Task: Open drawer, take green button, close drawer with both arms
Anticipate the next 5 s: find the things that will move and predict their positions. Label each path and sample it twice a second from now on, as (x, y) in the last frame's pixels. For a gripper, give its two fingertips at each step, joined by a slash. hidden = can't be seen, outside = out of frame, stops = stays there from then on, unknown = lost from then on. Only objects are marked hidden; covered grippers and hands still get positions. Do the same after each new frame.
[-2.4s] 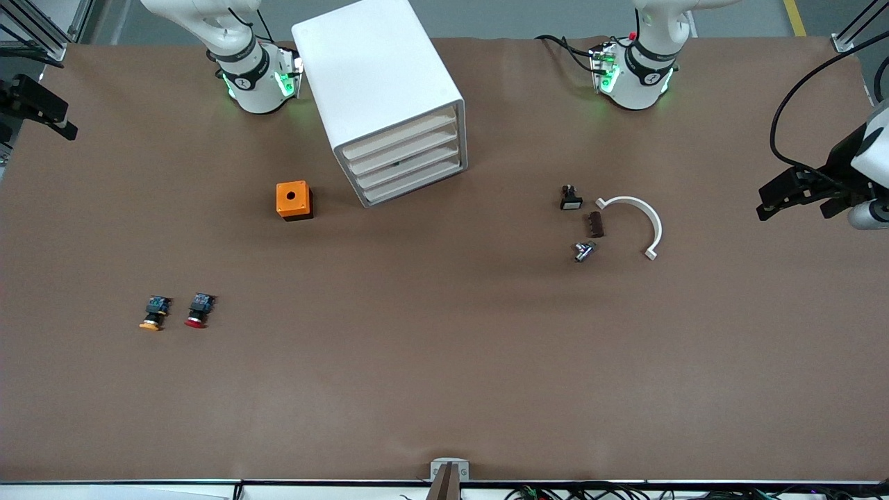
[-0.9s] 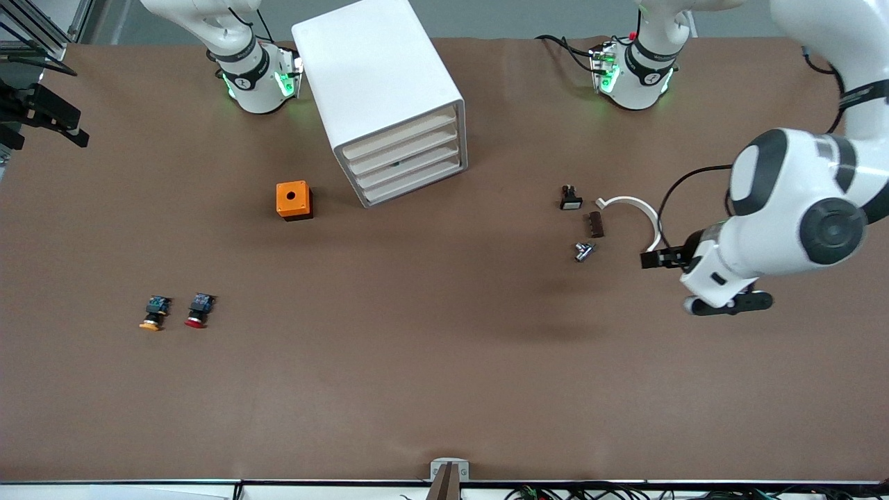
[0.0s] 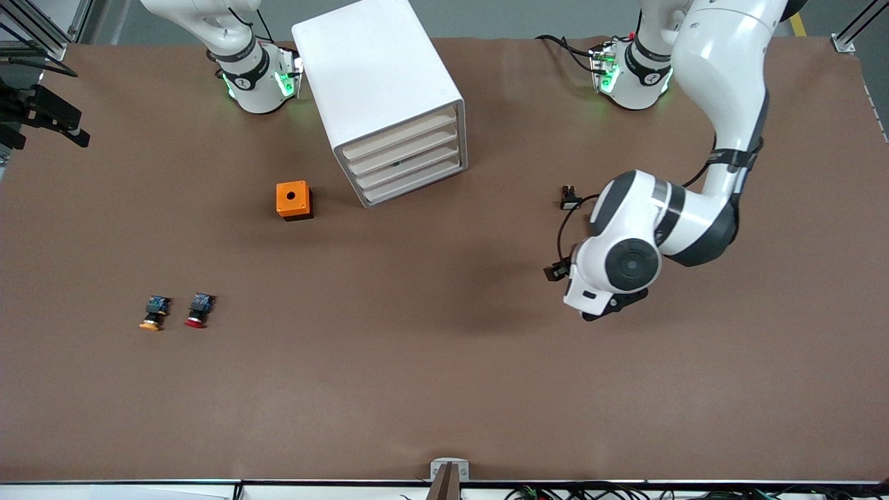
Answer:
white drawer: (396, 136) (396, 136) (396, 136) (396, 136) (396, 136) (396, 136) (396, 136) (396, 136) (400, 145) (406, 159) (412, 172)
green push button: hidden hidden hidden hidden hidden hidden hidden hidden (408, 162) (418, 179) (427, 194)
robot's left gripper: (557, 267)/(595, 250) (503, 252)/(532, 225) (465, 238)/(480, 203) (450, 211)/(454, 180) (445, 192)/(447, 168) (438, 172)/(440, 157) (439, 155)/(439, 142) (437, 141)/(438, 137) (442, 149)/(442, 146) (452, 168)/(452, 165) (466, 188)/(466, 185)
robot's right gripper: (26, 144)/(86, 142) (26, 145)/(86, 143) (25, 144)/(85, 142) (29, 143)/(89, 142) (30, 142)/(89, 142) (30, 142)/(89, 142) (29, 142)/(89, 142) (20, 144)/(81, 144) (74, 208)/(126, 210) (97, 212)/(147, 219) (169, 204)/(212, 220)

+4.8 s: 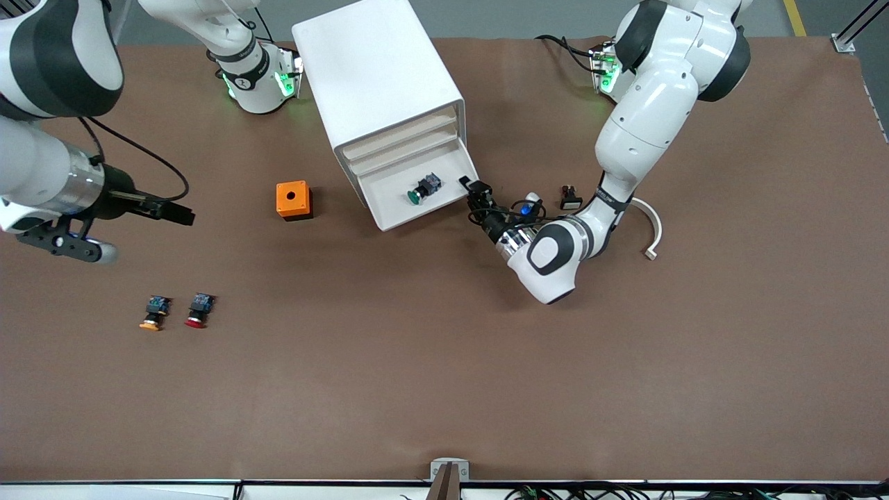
white drawer: (410, 167) (414, 178) (418, 190) (423, 208) (421, 203) stops
green push button: (424, 187) (429, 200) (430, 214) (434, 235) (432, 230) (431, 228) (433, 227) (435, 226) (435, 225) (395, 247) (318, 280)
robot's left gripper: (460, 180)/(460, 177) (468, 191)/(468, 187) (469, 212)/(475, 193) (471, 233)/(485, 203) (463, 227)/(476, 197) (466, 224)/(474, 198) (466, 226)/(469, 204) (471, 233)/(474, 212) (481, 244)/(485, 223) (478, 263)/(491, 230) (481, 279)/(502, 245)
robot's right gripper: (143, 206)/(189, 219) (208, 203)/(249, 223) (316, 184)/(353, 208) (383, 176)/(414, 201) (395, 190)/(422, 216) (404, 202)/(430, 229) (420, 207)/(444, 232) (425, 212)/(446, 234) (434, 221)/(445, 233) (405, 233)/(418, 244) (298, 274)/(315, 281)

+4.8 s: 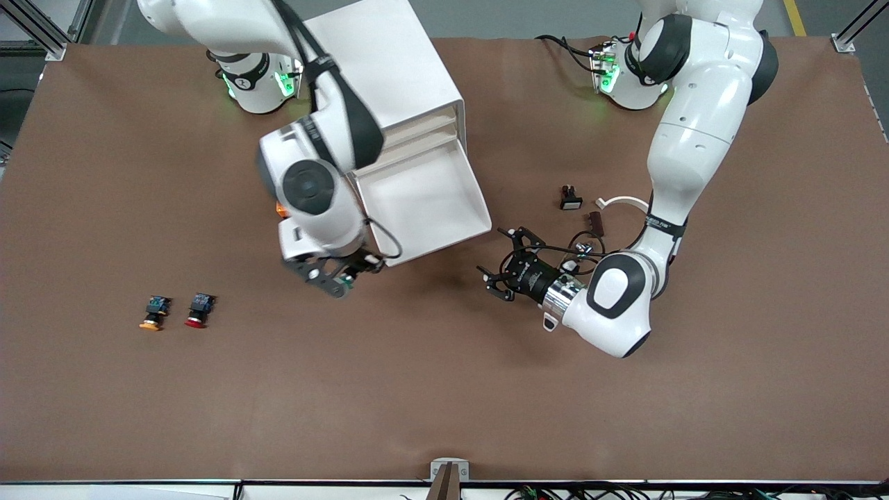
white drawer: (421, 200) (421, 200) (421, 200) (421, 200) (420, 197) (414, 181) (407, 161) (401, 147) (398, 140) stops
green push button: (351, 269) (284, 292) (245, 305) stops
robot's left gripper: (478, 265)/(497, 230) (481, 294)/(506, 264) (469, 304)/(502, 283) (443, 288)/(478, 273) (431, 270)/(466, 258) (417, 251)/(452, 239) (398, 217)/(431, 205) (391, 203)/(424, 190) (384, 194)/(415, 177) (383, 191)/(413, 174) (393, 221)/(422, 201)
robot's right gripper: (352, 257)/(367, 266) (260, 285)/(277, 290) (237, 298)/(253, 301) (230, 297)/(246, 299) (238, 301)/(254, 303) (233, 303)/(256, 306) (223, 299)/(259, 304) (185, 269)/(225, 274) (106, 226)/(153, 228) (68, 217)/(118, 217) (49, 221)/(101, 221)

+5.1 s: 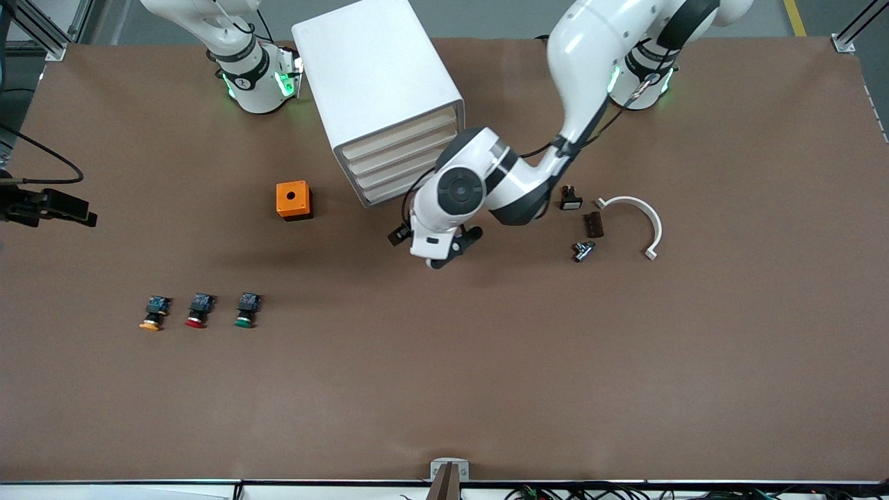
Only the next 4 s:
robot's left gripper: (399, 236)/(430, 214) (496, 270)/(531, 243) (627, 255)/(668, 229) (744, 232)/(791, 214) (802, 195)/(858, 189) (810, 169)/(865, 168) (791, 160)/(849, 164) (777, 154)/(841, 162) (772, 155)/(837, 163)
robot's right gripper: (39, 221)/(92, 221) (16, 204)/(72, 205) (17, 185)/(72, 185) (18, 177)/(75, 174) (21, 159)/(77, 157) (29, 156)/(85, 154) stops

